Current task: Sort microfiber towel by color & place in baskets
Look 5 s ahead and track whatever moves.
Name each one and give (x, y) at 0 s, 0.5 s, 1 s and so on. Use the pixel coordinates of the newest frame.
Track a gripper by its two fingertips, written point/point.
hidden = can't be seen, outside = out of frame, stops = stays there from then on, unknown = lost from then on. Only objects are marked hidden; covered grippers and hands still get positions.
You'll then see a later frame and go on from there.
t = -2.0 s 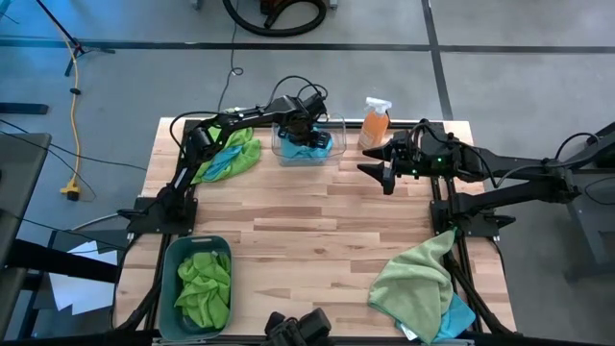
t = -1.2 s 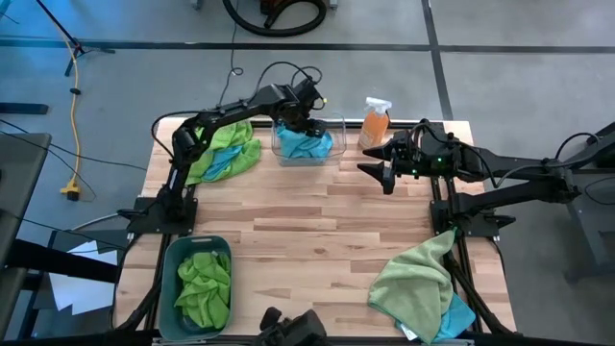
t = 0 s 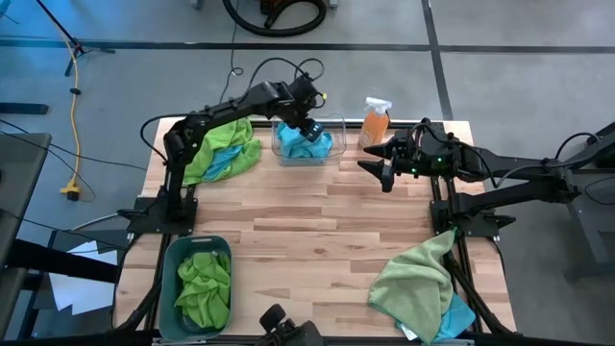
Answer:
pale green towel: (415, 285) (415, 285) (415, 285) (415, 285) (415, 285) (415, 285) (415, 285) (415, 285) (416, 287) (418, 274) (393, 259)
robot's left gripper: (303, 123)/(310, 129) (300, 139)/(306, 146) (301, 136)/(307, 143) (295, 98)/(303, 105) (290, 136)/(293, 143) (275, 136)/(277, 145) (280, 166)/(280, 178) (281, 178)/(280, 190) (280, 170)/(281, 183) stops
robot's right gripper: (358, 162)/(364, 150) (358, 161)/(364, 150) (358, 161)/(364, 150) (357, 151)/(363, 141) (358, 177)/(359, 166) (397, 244)/(401, 232) (405, 278)/(411, 262) (403, 283)/(407, 267) (404, 277)/(405, 273) (420, 255)/(420, 255) (397, 238)/(397, 238)

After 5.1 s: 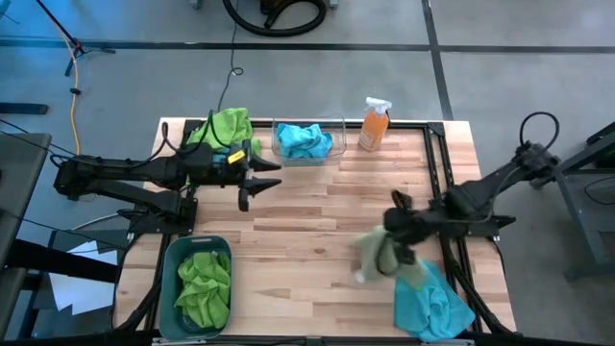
pale green towel: (387, 256) (308, 199) (302, 198) (299, 197) (301, 196) (299, 195) (286, 197) (228, 222) (194, 243) (195, 258) (194, 273)
robot's left gripper: (281, 169)/(281, 181) (287, 165)/(287, 179) (310, 167)/(310, 187) (319, 178)/(318, 198) (320, 182)/(320, 185) (320, 182)/(320, 182) (312, 178)/(312, 178) (256, 187)/(256, 187) (212, 255)/(212, 255) (220, 268)/(220, 268) (217, 277)/(217, 277)
robot's right gripper: (382, 234)/(382, 234) (326, 185)/(326, 184) (307, 175)/(307, 175) (298, 172)/(298, 172) (299, 173)/(299, 172) (299, 175)/(299, 171) (311, 171)/(313, 148) (342, 168)/(345, 145) (335, 177)/(339, 156) stops

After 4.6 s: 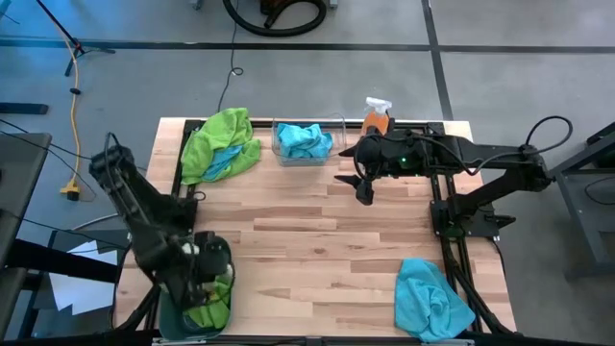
pale green towel: (195, 261) (193, 276) (194, 281) (196, 283) (198, 286) (201, 288) (196, 287) stops
robot's left gripper: (222, 269)/(222, 269) (215, 277)/(215, 277) (207, 278)/(208, 278) (213, 271)/(213, 284) (204, 271)/(201, 289) (212, 285)/(211, 286) (191, 279)/(191, 279) (203, 280)/(203, 280) (198, 279)/(198, 281) (234, 238)/(234, 248) (293, 156)/(294, 170)
robot's right gripper: (335, 176)/(340, 155) (335, 176)/(340, 155) (335, 174)/(340, 154) (335, 174)/(340, 154) (335, 174)/(340, 153) (336, 175)/(341, 154) (334, 181)/(338, 161) (332, 181)/(337, 160) (331, 179)/(336, 159) (326, 177)/(330, 157) (321, 174)/(324, 154)

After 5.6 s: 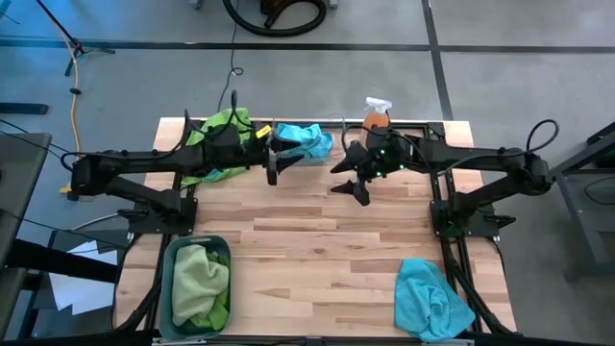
bright green towel: (216, 140) (216, 140) (216, 140) (216, 140) (219, 133) (223, 119) (228, 106) (248, 132) (260, 172) (242, 208) (224, 244)
robot's left gripper: (301, 145)/(304, 155) (239, 143)/(250, 147) (219, 140)/(229, 146) (212, 143)/(222, 150) (212, 144)/(216, 148) (212, 131)/(212, 131) (205, 77)/(205, 77) (244, 97)/(244, 97) (247, 153)/(247, 153) (219, 219)/(219, 219) (209, 234)/(209, 234)
robot's right gripper: (331, 191)/(331, 174) (326, 180)/(326, 165) (321, 163)/(324, 149) (321, 163)/(325, 150) (323, 166)/(326, 153) (323, 166)/(326, 153) (319, 157)/(322, 143) (319, 147)/(320, 130) (319, 152)/(320, 136) (318, 170)/(318, 156) (316, 199)/(315, 187)

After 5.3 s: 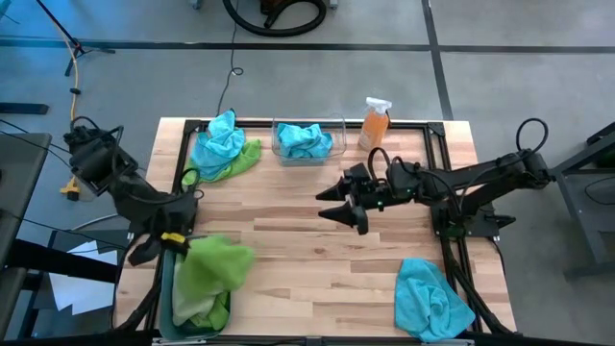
bright green towel: (212, 268) (195, 279) (201, 284) (205, 284) (208, 285) (211, 285) (206, 288) stops
robot's left gripper: (190, 254)/(190, 254) (175, 259)/(175, 259) (180, 272)/(180, 272) (188, 289)/(188, 289) (182, 287)/(182, 287) (187, 290)/(187, 290) (190, 290)/(190, 290) (186, 290)/(186, 294) (172, 282)/(170, 296) (219, 271)/(218, 284) (257, 256)/(256, 269)

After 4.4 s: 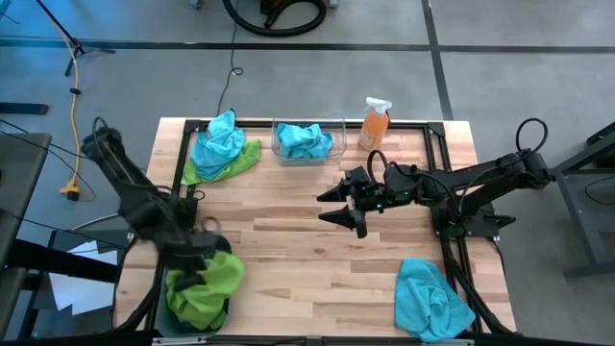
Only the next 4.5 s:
robot's left gripper: (205, 270)/(205, 283) (260, 260)/(258, 273) (244, 253)/(244, 266) (235, 251)/(234, 265) (227, 262)/(224, 277) (206, 273)/(203, 289) (195, 273)/(193, 288) (203, 279)/(200, 293) (193, 279)/(188, 293) (229, 234)/(226, 247)

